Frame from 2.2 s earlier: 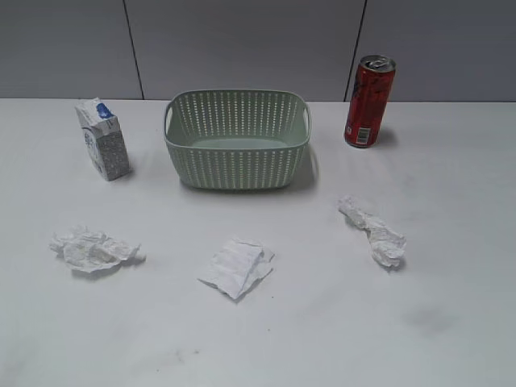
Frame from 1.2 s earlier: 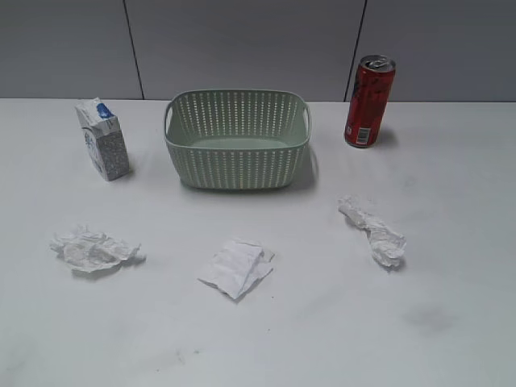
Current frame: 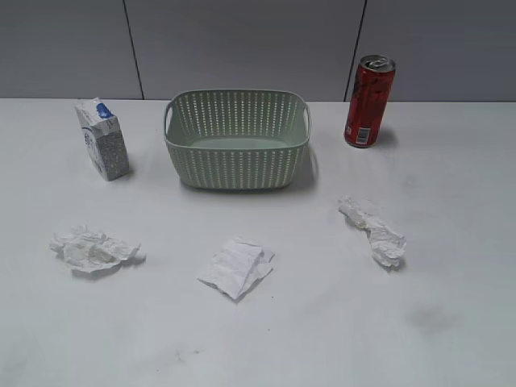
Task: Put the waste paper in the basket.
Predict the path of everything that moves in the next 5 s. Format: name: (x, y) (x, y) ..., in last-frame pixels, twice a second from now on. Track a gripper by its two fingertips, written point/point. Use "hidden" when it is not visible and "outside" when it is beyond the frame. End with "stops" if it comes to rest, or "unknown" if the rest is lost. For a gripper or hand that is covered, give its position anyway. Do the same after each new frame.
twisted white tissue: (373, 231) (373, 231) (373, 231) (371, 232) (364, 236) (363, 236) (359, 216) (330, 123) (271, 32) (270, 36) (270, 40)
robot's right gripper: outside (457, 179)/(506, 173) (359, 199)/(399, 192) (342, 229)/(378, 223) (337, 236)/(373, 230) (345, 237)/(366, 234) (357, 244)/(357, 244) (322, 133)/(322, 133) (257, 9)/(257, 9) (246, 92)/(256, 89) (233, 105)/(269, 92)

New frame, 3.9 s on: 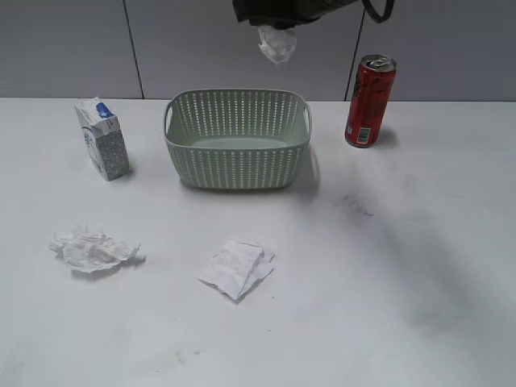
twisted white tissue: (271, 31) (271, 35) (270, 39) (270, 43) (269, 47) (269, 52) (269, 56) (268, 60) (268, 64) (268, 68) (267, 73)
robot's right gripper: (258, 20)/(259, 20) (250, 73)/(252, 72) (233, 105)/(269, 92) (235, 89)/(271, 76) (319, 60)/(356, 54) (442, 119)/(484, 116) (492, 150)/outside outside outside outside outside

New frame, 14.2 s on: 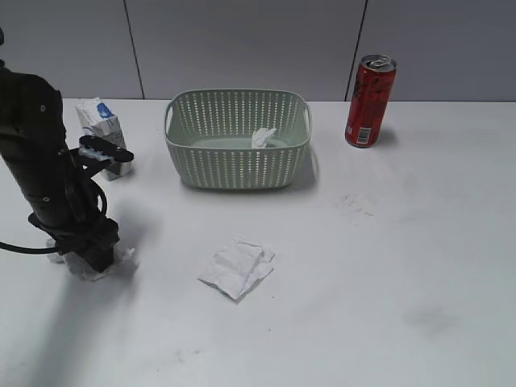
crumpled white tissue: (90, 256) (90, 249) (119, 81) (173, 76) (226, 71) (245, 86) (254, 107) (260, 124) stops
robot's left gripper: (81, 249)/(105, 270) (92, 251)/(94, 253) (120, 91)/(122, 92) outside (230, 66)/(232, 67) (214, 83)/(252, 97) (166, 60)/(204, 68) outside/(35, 90) outside outside outside

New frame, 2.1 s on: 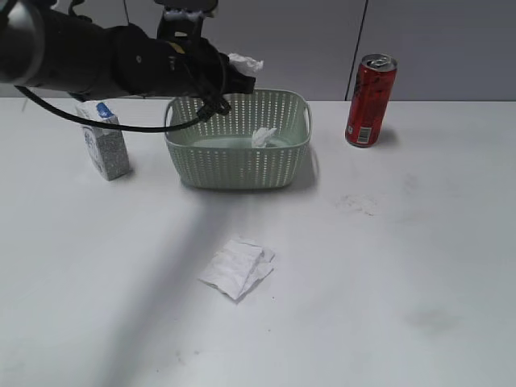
crumpled white tissue: (239, 70) (247, 91) (256, 112) (260, 124) (260, 124) (260, 124) (260, 124) (260, 124) (260, 124) (260, 124) hidden
robot's left gripper: (228, 76)/(235, 78) (214, 83)/(253, 97) (131, 52)/(169, 56) outside outside outside stops
robot's right gripper: outside outside outside outside outside outside outside (505, 184)/outside (380, 185)/(422, 172) (256, 232)/(293, 209) (211, 275)/(243, 243)

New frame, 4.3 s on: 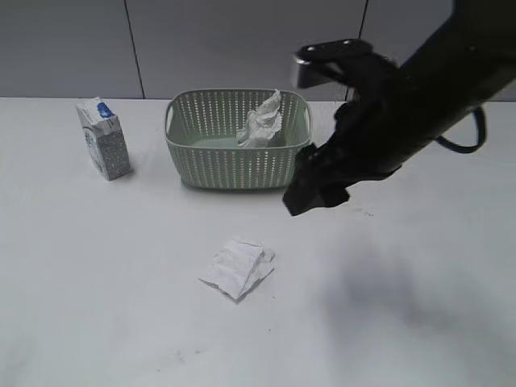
folded white tissue: (238, 268) (238, 268) (240, 271) (235, 266) (232, 227) (229, 180) (226, 143) (222, 148) stops
robot's right gripper: (294, 204)/(332, 185) (212, 273)/(244, 241) (223, 282)/(255, 251) (235, 271)/(242, 265) (171, 142)/(171, 142) (213, 61)/(213, 61) (212, 129)/(244, 108) (223, 105)/(260, 89) (313, 22)/(355, 12) (468, 9)/outside outside

